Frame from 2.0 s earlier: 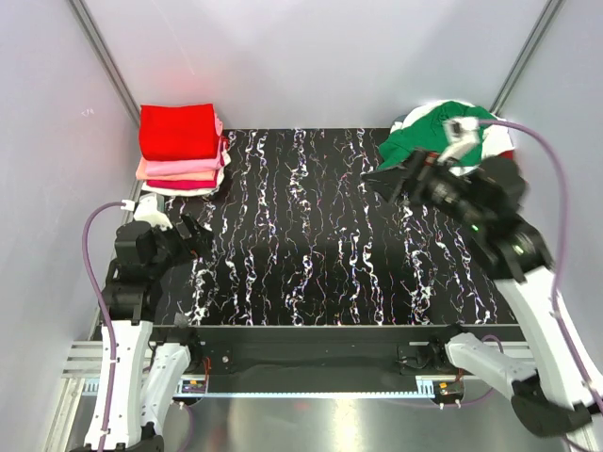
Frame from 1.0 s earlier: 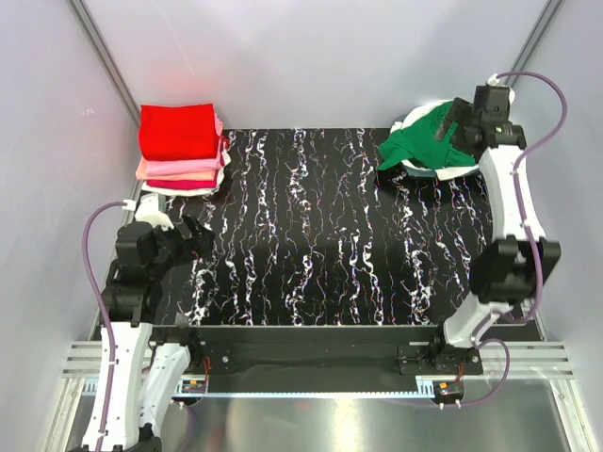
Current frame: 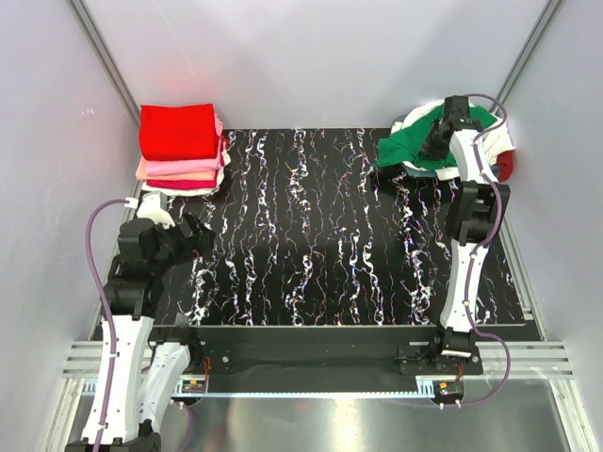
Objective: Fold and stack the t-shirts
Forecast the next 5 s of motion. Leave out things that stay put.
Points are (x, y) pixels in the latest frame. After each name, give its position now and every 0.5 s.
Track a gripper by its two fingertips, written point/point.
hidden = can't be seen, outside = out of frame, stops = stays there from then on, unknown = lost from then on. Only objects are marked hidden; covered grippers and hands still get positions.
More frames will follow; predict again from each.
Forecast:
green t-shirt: (438, 137) (438, 137) (438, 137) (438, 137) (438, 137) (437, 135) (331, 150) (344, 238) (341, 250) stops
robot's right gripper: (420, 154)/(424, 157) (400, 126)/(416, 134) (358, 158)/(386, 163) (368, 163)/(396, 167) (383, 167)/(383, 167) (374, 136)/(374, 136) (296, 97)/(296, 97) (392, 181)/(392, 181) (385, 248)/(408, 256) (348, 271)/(369, 278) (340, 265)/(358, 271)

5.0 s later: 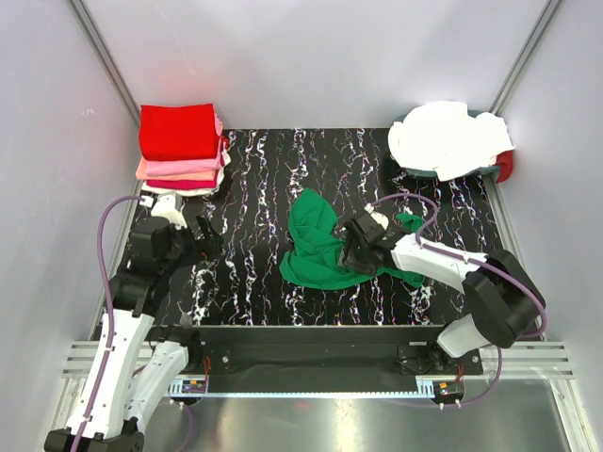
green t-shirt: (341, 250) (341, 250) (343, 251) (358, 256) (353, 259) (352, 259) (346, 228) (339, 200) (337, 232) (334, 262) (333, 266)
robot's left gripper: (190, 245)/(222, 239) (190, 245)/(222, 239) (190, 245)/(222, 239) (211, 238)/(241, 234) (264, 252)/(291, 253) (276, 270)/(292, 269) (272, 215)/(272, 215) (194, 184)/(194, 184) (218, 231)/(218, 231) (257, 313)/(282, 315) (292, 218)/(317, 219)
robot's right gripper: (340, 265)/(358, 271) (347, 265)/(351, 266) (353, 226)/(353, 226) (451, 219)/(451, 219) (437, 258)/(437, 258) (429, 252)/(429, 252) (438, 213)/(438, 213) (464, 167)/(464, 167) (451, 199)/(451, 199) (451, 241)/(451, 241) (434, 244)/(434, 244)

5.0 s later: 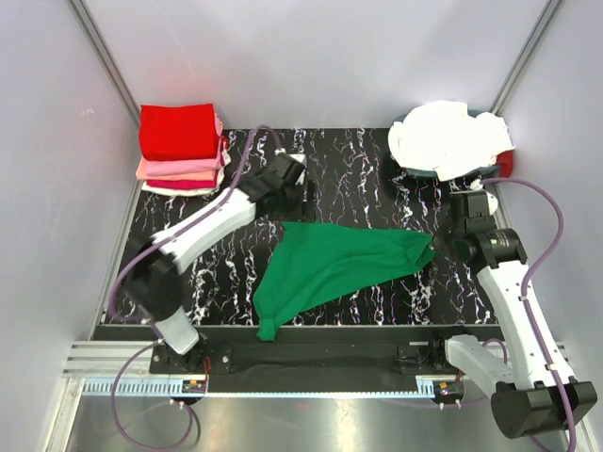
green t-shirt: (333, 266) (334, 266) (325, 246) (314, 237) (311, 261) (311, 261) (312, 259) (322, 245) (302, 223) (309, 242) (307, 223)
robot's left gripper: (290, 219)/(314, 221) (313, 235)/(319, 236) (296, 196)/(296, 196) (232, 310)/(263, 307) (233, 299)/(262, 291) (232, 303)/(254, 295) (242, 295)/(255, 289) (246, 275)/(246, 275) (182, 154)/(182, 154) (221, 182)/(221, 182) (172, 187)/(172, 187)
robot's right gripper: (435, 245)/(435, 245) (430, 242)/(430, 242) (435, 209)/(435, 209) (422, 250)/(422, 250) (420, 246)/(420, 246) (419, 247)/(419, 247) (417, 247)/(417, 247) (417, 244)/(417, 244) (460, 146)/(460, 146) (384, 184)/(384, 184) (446, 143)/(446, 143)

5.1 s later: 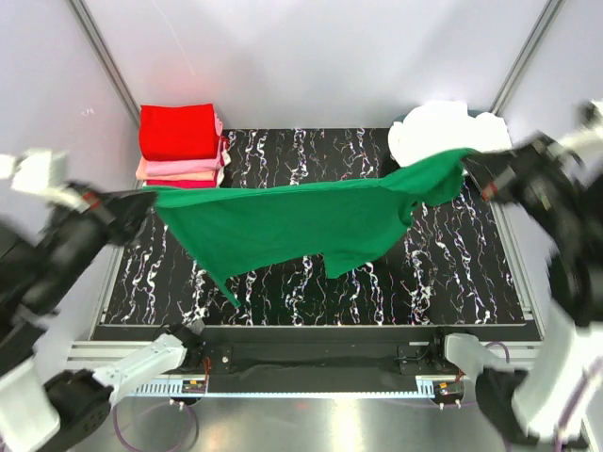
green t-shirt: (306, 218) (339, 273) (335, 262) (310, 267) (310, 267) (310, 267) (310, 267) (310, 266) (310, 266) (310, 265) (312, 256)
robot's left gripper: (156, 190)/(156, 190) (102, 189)/(102, 189) (206, 144)/(206, 144) (203, 183)/(234, 177) (193, 227)/(226, 221) (192, 245)/(224, 239) (191, 240)/(223, 234) (191, 240)/(223, 234) (198, 244)/(229, 237) (231, 221)/(259, 214) (247, 202)/(273, 196)
robot's right gripper: (463, 152)/(463, 152) (551, 186)/(551, 186) (429, 124)/(429, 124) (385, 125)/(407, 136) (350, 179)/(364, 186) (343, 175)/(356, 182) (344, 181)/(356, 188) (319, 157)/(328, 167) (340, 160)/(355, 171) (366, 210)/(385, 216) (365, 193)/(383, 197)

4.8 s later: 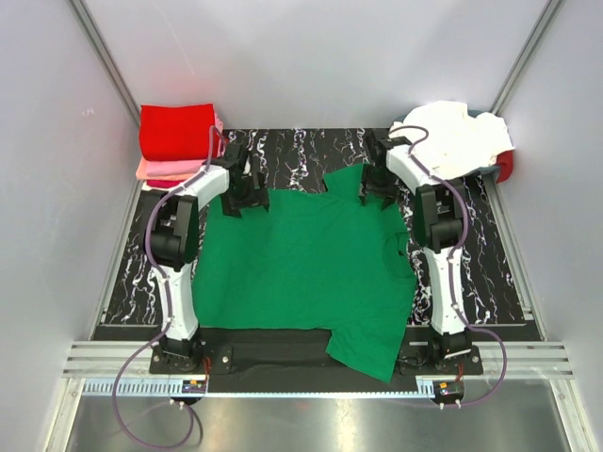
green t-shirt: (310, 264) (316, 241) (318, 234) (318, 234) (318, 234) (318, 234) (318, 234) (318, 230) (317, 226) (316, 213) (316, 207)
robot's left gripper: (242, 215)/(268, 209) (254, 182)/(279, 176) (229, 174)/(258, 167) (204, 294)/(232, 277) (203, 299)/(224, 280) (213, 282)/(213, 282) (214, 276)/(214, 276) (209, 262)/(209, 262) (206, 260)/(206, 260) (215, 246)/(215, 246) (216, 239)/(216, 239)
robot's right gripper: (365, 204)/(384, 208) (366, 178)/(384, 183) (369, 159)/(390, 167) (383, 232)/(404, 246) (388, 263)/(408, 282) (391, 286)/(409, 306) (382, 314)/(401, 330) (379, 311)/(384, 313) (386, 301)/(386, 301) (381, 236)/(381, 236) (377, 203)/(377, 203)

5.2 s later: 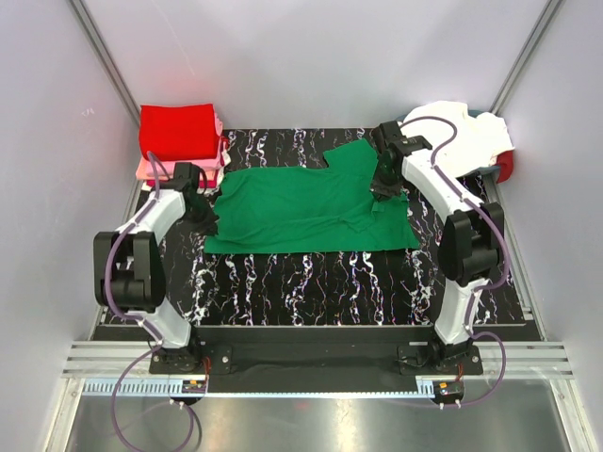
robot's left gripper: (216, 234)/(216, 234) (215, 232)/(215, 232) (185, 219)/(213, 205) (180, 249)/(211, 236) (180, 253)/(211, 240) (180, 251)/(211, 239) (180, 251)/(211, 239) (180, 251)/(211, 238) (181, 252)/(211, 239) (203, 277)/(227, 259) (202, 272)/(226, 253)
robot's right gripper: (378, 200)/(378, 200) (377, 201)/(378, 201) (373, 196)/(391, 204) (364, 209)/(381, 218) (348, 177)/(362, 188) (349, 164)/(363, 177) (359, 189)/(375, 200) (327, 188)/(343, 199) (352, 175)/(368, 189) (407, 238)/(422, 252) (401, 237)/(414, 248)

